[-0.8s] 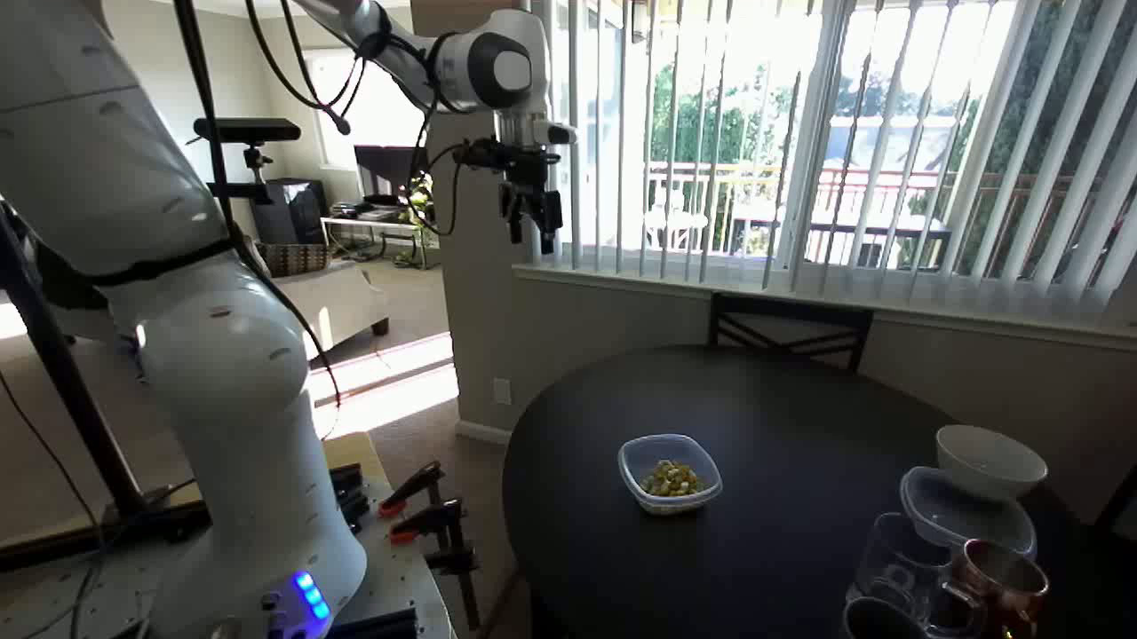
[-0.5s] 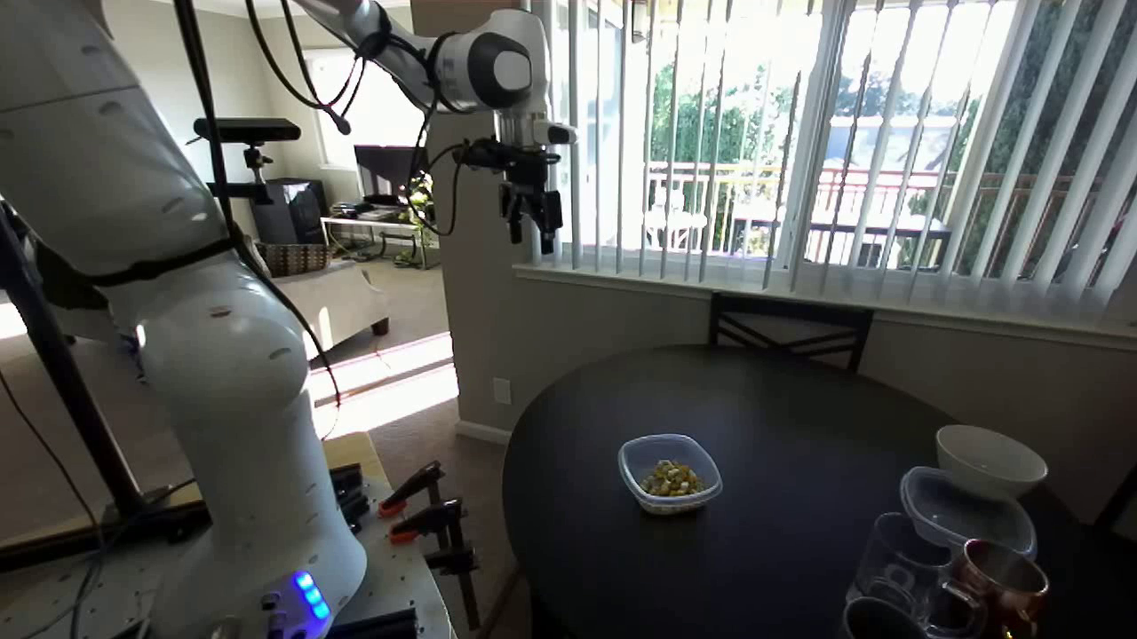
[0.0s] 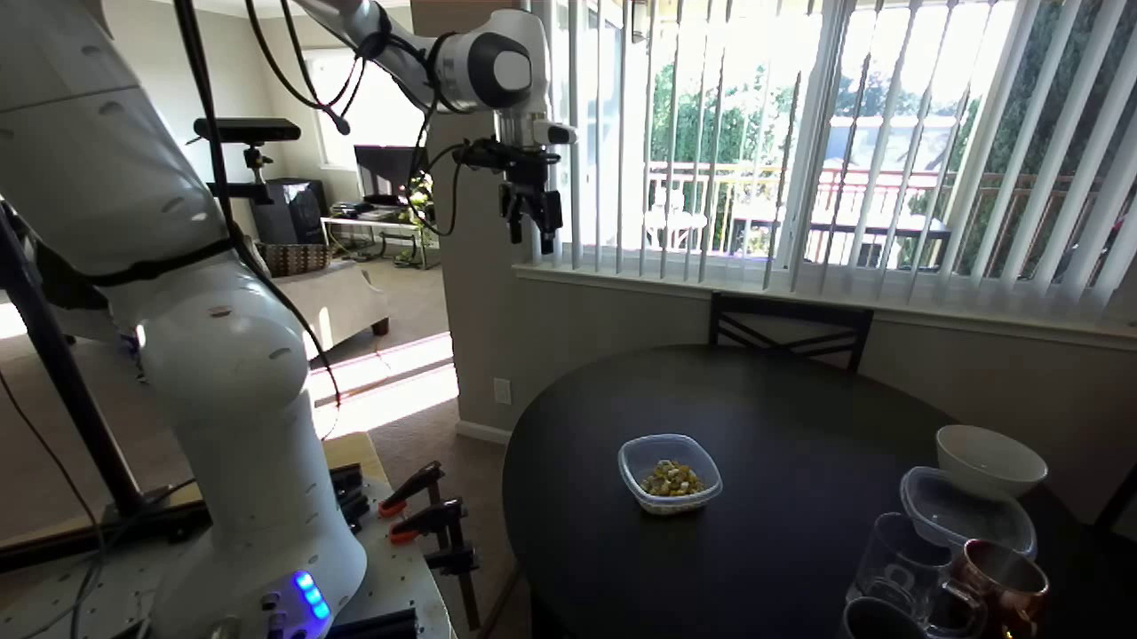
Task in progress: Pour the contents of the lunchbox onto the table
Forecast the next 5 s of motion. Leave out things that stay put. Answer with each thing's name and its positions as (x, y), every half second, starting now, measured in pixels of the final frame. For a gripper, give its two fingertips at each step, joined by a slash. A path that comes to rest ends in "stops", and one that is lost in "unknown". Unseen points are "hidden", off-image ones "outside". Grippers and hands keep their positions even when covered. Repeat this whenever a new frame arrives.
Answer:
gripper: (546, 253)/(518, 244) (552, 248)/(524, 239) (577, 243)/(545, 234) (630, 286)/(600, 276) (644, 344)/(619, 327) (665, 385)/(642, 366) (662, 389)/(640, 370) (663, 404)/(641, 384) (671, 438)/(651, 417) (678, 450)/(664, 434) (661, 441)/(657, 437)

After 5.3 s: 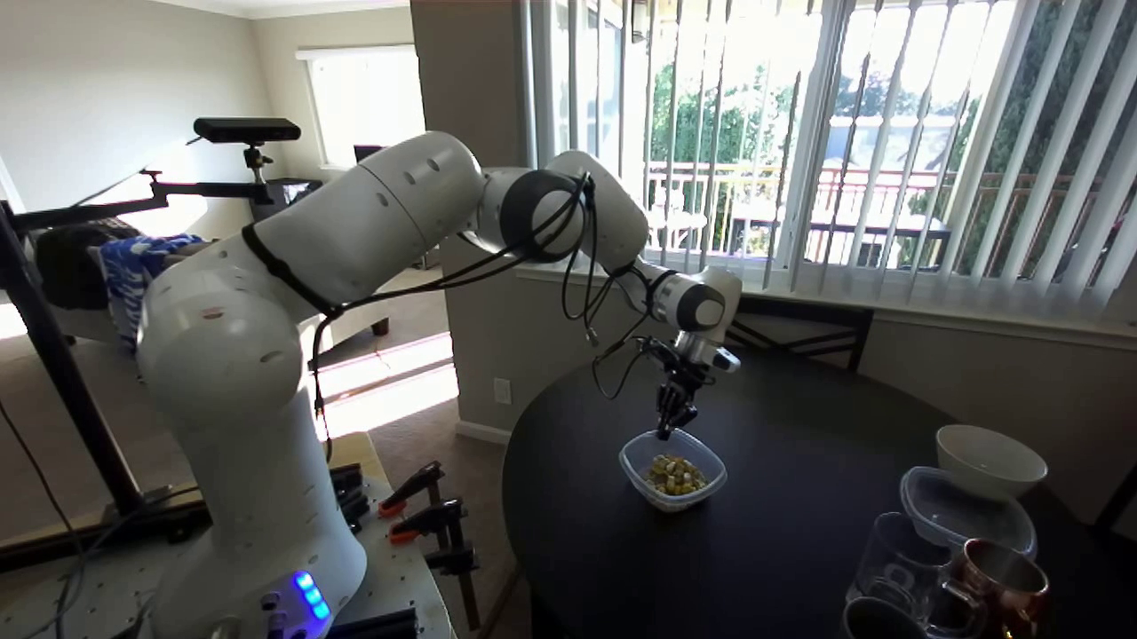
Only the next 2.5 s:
clear plastic lunchbox: (672, 470) (640, 429) (619, 406) (594, 404) (568, 392) (556, 382)
yellow food pieces: (673, 476) (642, 436) (621, 419) (599, 420) (574, 415) (563, 410)
gripper: (662, 440)/(661, 439) (638, 396)/(637, 394) (622, 365)/(621, 362) (607, 372)/(606, 369) (582, 356)/(581, 352) (580, 339)/(580, 335)

